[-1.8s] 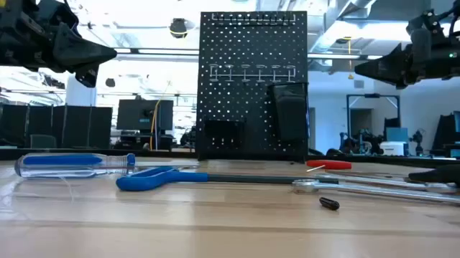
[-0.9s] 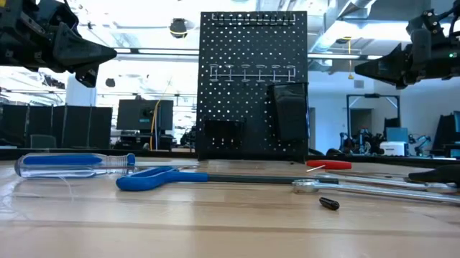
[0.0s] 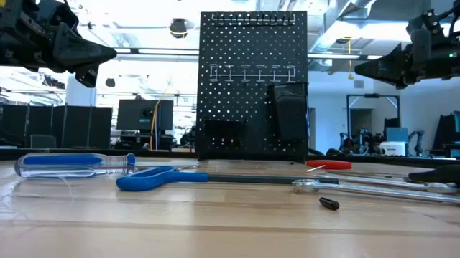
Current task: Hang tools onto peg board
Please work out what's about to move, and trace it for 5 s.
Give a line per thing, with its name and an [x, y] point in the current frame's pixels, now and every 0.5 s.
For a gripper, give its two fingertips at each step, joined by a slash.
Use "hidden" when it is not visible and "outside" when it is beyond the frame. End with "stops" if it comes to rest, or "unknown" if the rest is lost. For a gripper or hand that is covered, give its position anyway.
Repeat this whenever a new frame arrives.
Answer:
red T-handle hex key: [328, 166] [328, 166] [328, 166] [328, 166] [328, 166] [328, 166] [326, 165] [316, 149] [281, 90] [250, 56] [243, 73]
robot's left gripper: [114, 59]/[114, 59] [115, 59]/[115, 59] [116, 59]/[116, 59] [120, 49]/[120, 49] [123, 58]/[123, 58] [123, 60]/[123, 60] [123, 60]/[123, 60] [122, 59]/[122, 59] [142, 57]/[142, 57] [212, 70]/[213, 61] [227, 88]/[233, 81]
robot's right gripper: [352, 76]/[352, 78] [352, 69]/[352, 73] [350, 79]/[349, 83] [336, 90]/[333, 101] [325, 133]/[329, 146] [324, 168]/[330, 178] [331, 182]/[333, 183] [326, 164]/[327, 165] [271, 76]/[272, 74] [253, 52]/[256, 49] [246, 71]/[247, 66]

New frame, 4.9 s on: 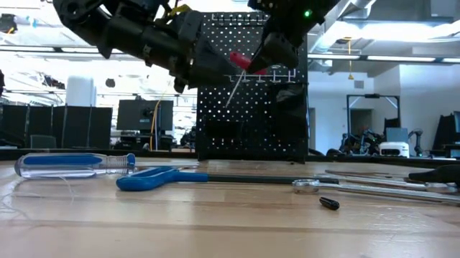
red T-handle hex key: [244, 75] [238, 66] [232, 56] [227, 110] [226, 158] [227, 164] [227, 164] [237, 120] [243, 81] [240, 72] [239, 67]
robot's left gripper: [228, 86]/[234, 77] [228, 87]/[232, 82] [230, 83]/[230, 83] [217, 78]/[217, 78] [203, 101]/[203, 101] [189, 106]/[189, 106] [185, 112]/[185, 112] [188, 99]/[188, 99] [217, 36]/[210, 37] [222, 57]/[211, 65] [232, 60]/[227, 63]
robot's right gripper: [247, 73]/[248, 67] [236, 53]/[239, 48] [236, 53]/[239, 47] [241, 43]/[239, 47] [247, 91]/[242, 99] [217, 164]/[214, 161] [222, 186]/[222, 186] [226, 116]/[226, 116] [233, 73]/[233, 73] [232, 68]/[232, 68] [232, 68]/[232, 68]

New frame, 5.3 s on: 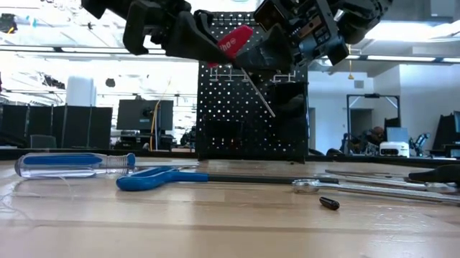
red T-handle hex key: [239, 63] [215, 42] [216, 43] [216, 44] [213, 48] [212, 52] [212, 52] [216, 72] stops
robot's left gripper: [229, 58]/[228, 59] [206, 42]/[205, 43] [202, 18]/[203, 18] [210, 39]/[210, 39] [205, 43]/[205, 43] [205, 45]/[206, 45] [205, 46]/[205, 45] [209, 65]/[210, 64] [207, 63]/[209, 60] [184, 30]/[186, 26] [151, 61]/[150, 55]
robot's right gripper: [233, 67]/[232, 67] [241, 94]/[238, 102] [246, 113]/[247, 114] [244, 122]/[246, 123] [244, 122]/[246, 122] [244, 122]/[246, 122] [242, 119]/[243, 120] [242, 119]/[244, 120] [242, 119]/[244, 120] [244, 120]/[245, 121] [251, 94]/[250, 96]

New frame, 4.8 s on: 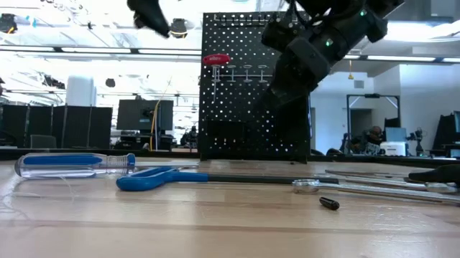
blue and clear screwdriver: [102, 166] [102, 166] [102, 166] [103, 160] [108, 160] [113, 161] [132, 132] [161, 82] [190, 33] [201, 13] [197, 19]
robot's left gripper: [165, 40]/[166, 35] [146, 73]/[141, 67] [152, 94]/[145, 89] [120, 88]/[110, 82] [109, 98]/[100, 93] [109, 99]/[99, 94] [103, 107]/[95, 106] [149, 92]/[148, 93] [184, 4]/outside outside outside
robot's right gripper: [250, 110]/[251, 111] [250, 94]/[243, 101] [178, 103]/[176, 107] [175, 171]/[174, 170] [176, 166]/[176, 166] [175, 173]/[174, 173] [201, 163]/[201, 163] [218, 83]/[218, 84] [220, 53]/[220, 54] [220, 52]/[220, 54] [220, 62]/[219, 65]

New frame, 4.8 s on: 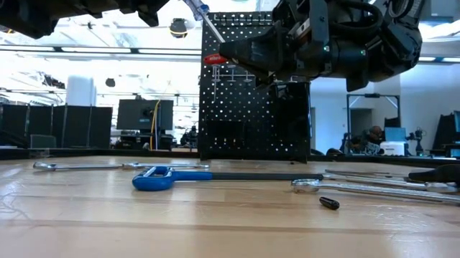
blue and clear screwdriver: [201, 13] [191, 29] [180, 45] [168, 43] [162, 42] [179, 40] [207, 35] [235, 30] [232, 32] [233, 36] [234, 32]
robot's left gripper: outside outside [198, 26]/[199, 26] [178, 23]/[180, 24] [174, 23]/[177, 24] [206, 25]/[207, 25] [242, 3]/[244, 3] [239, 14]/[242, 15] [236, 19]/[239, 19] [237, 21]/[240, 20] [237, 17]/[241, 16]
robot's right gripper: [220, 53]/[220, 54] [241, 93]/[239, 100] [235, 59]/[238, 60] [219, 61]/[219, 61] [223, 44]/[223, 44] [274, 44]/[274, 43] [306, 71]/[306, 71] stops

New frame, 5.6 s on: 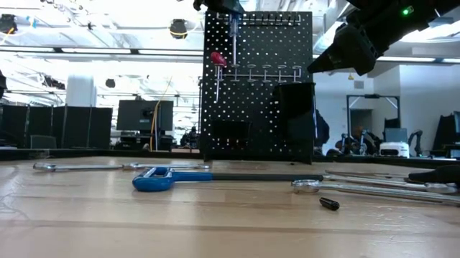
blue and clear screwdriver: [234, 29] [235, 42] [236, 53] [234, 59] [234, 59] [236, 60] [239, 60] [236, 57] stops
robot's left gripper: [238, 14]/[241, 13] [239, 37]/[243, 36] [237, 40]/[241, 38] [237, 41]/[242, 39] [237, 31]/[242, 30] [231, 44]/[234, 43] [233, 38]/[234, 38] [253, 37]/[253, 37] [248, 7]/[248, 7] [201, 27]/[201, 27] [155, 63]/[155, 63]
robot's right gripper: [306, 73]/[306, 73] [306, 73]/[306, 73] [306, 73]/[306, 73] [306, 73]/[306, 73] [306, 73]/[306, 73] [304, 74]/[304, 74] [304, 76]/[304, 76] [303, 76]/[303, 75] [303, 76]/[303, 76] [318, 94]/[318, 94] [260, 72]/[259, 74]

